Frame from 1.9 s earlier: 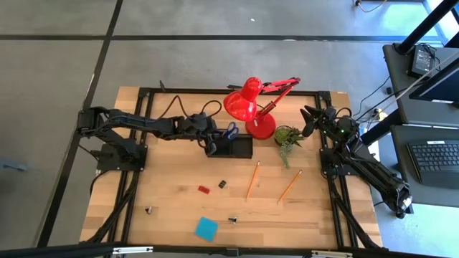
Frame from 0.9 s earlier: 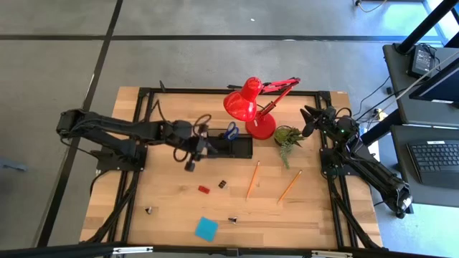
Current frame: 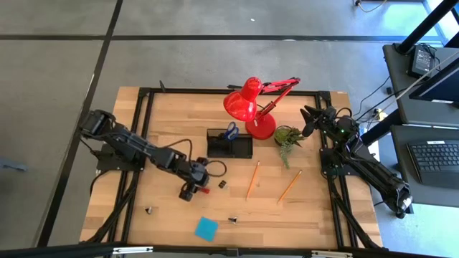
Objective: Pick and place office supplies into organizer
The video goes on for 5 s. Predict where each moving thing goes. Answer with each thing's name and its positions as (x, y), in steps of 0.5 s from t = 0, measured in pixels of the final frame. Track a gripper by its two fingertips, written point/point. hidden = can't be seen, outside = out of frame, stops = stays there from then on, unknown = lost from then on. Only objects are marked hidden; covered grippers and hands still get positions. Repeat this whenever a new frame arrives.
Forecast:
small red stapler: (204, 189) (204, 189) (204, 189) (207, 187) (211, 173) (216, 160) (218, 150) stops
robot's left gripper: (208, 183)/(204, 190) (206, 185)/(203, 193) (206, 185)/(204, 190) (209, 186)/(207, 190) (212, 182)/(211, 185) (216, 156)/(216, 158) (217, 149)/(217, 152) stops

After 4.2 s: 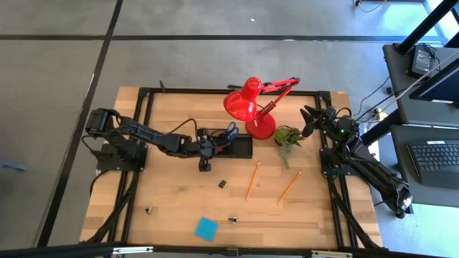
robot's left gripper: (216, 147)/(216, 150) (216, 147)/(216, 151) (216, 147)/(216, 152) (209, 157)/(208, 162) (184, 182)/(184, 186) (163, 192)/(166, 195) (154, 198)/(158, 201) (149, 201)/(153, 204) (151, 203)/(155, 206) (148, 206)/(152, 209) (149, 207)/(151, 209)

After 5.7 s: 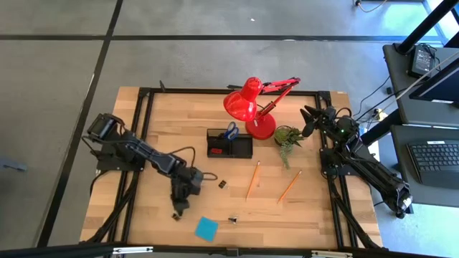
black and silver binder clip: (176, 216) (202, 198) (206, 176) (211, 154) (212, 150) stops
robot's left gripper: (181, 216)/(181, 216) (205, 197)/(205, 197) (216, 167)/(216, 167) (213, 151)/(213, 151) (213, 152)/(213, 152) (214, 151)/(214, 151) (214, 152)/(214, 153) (215, 151)/(215, 153) (222, 160)/(222, 163) (231, 174)/(229, 182) (233, 180)/(233, 188)

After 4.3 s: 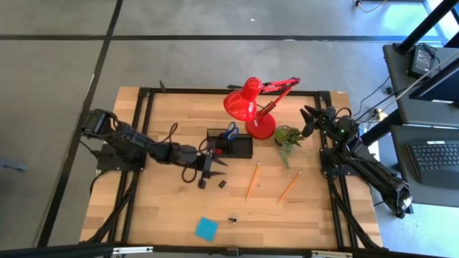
robot's left gripper: (228, 167)/(226, 173) (233, 175)/(232, 184) (231, 185)/(230, 194) (226, 182)/(227, 190) (224, 179)/(225, 186) (223, 181)/(224, 188) (222, 184)/(223, 187) (223, 185)/(223, 186) (223, 184)/(223, 184) (228, 164)/(228, 165) (223, 156)/(223, 156)

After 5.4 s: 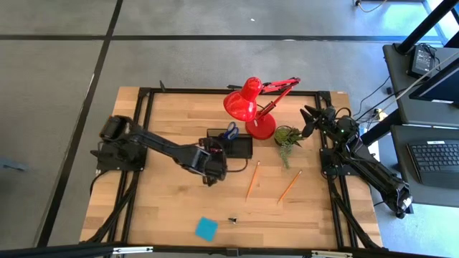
robot's left gripper: (215, 158)/(215, 158) (215, 157)/(215, 157) (216, 150)/(216, 150) (216, 149)/(216, 149) (214, 149)/(214, 149) (216, 149)/(216, 149) (217, 148)/(217, 149) (217, 147)/(217, 149) (214, 145)/(214, 148) (210, 163)/(210, 167) (211, 164)/(210, 168)
robot's right gripper: (300, 110)/(304, 107) (300, 110)/(304, 107) (300, 110)/(304, 106) (300, 110)/(304, 106) (300, 110)/(304, 106) (300, 110)/(304, 106) (300, 110)/(304, 106) (300, 110)/(304, 106) (300, 110)/(304, 106) (300, 109)/(304, 106) (298, 123)/(299, 116)

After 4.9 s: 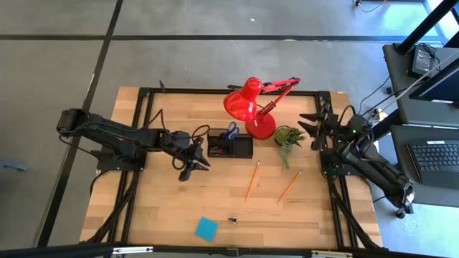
robot's left gripper: (210, 166)/(209, 170) (212, 157)/(212, 161) (212, 157)/(212, 161) (212, 157)/(212, 161) (212, 157)/(212, 161) (212, 157)/(211, 161) (212, 157)/(211, 161) (212, 153)/(212, 157) stops
robot's right gripper: (298, 122)/(299, 115) (288, 129)/(288, 123) (276, 143)/(276, 136) (278, 167)/(277, 160) (298, 184)/(296, 177) (296, 188)/(293, 182) (287, 192)/(284, 186) (291, 182)/(289, 175) (299, 178)/(297, 172) stops

